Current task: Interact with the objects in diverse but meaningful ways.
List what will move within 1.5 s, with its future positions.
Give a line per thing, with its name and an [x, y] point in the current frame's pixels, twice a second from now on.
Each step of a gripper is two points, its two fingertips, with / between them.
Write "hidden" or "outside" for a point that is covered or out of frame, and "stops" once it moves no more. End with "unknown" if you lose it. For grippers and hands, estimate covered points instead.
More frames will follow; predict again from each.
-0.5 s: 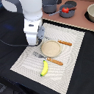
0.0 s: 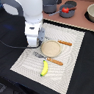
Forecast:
gripper: [36, 41]/[38, 36] [37, 40]/[38, 31] [39, 26]/[40, 18] [40, 20]/[41, 12]

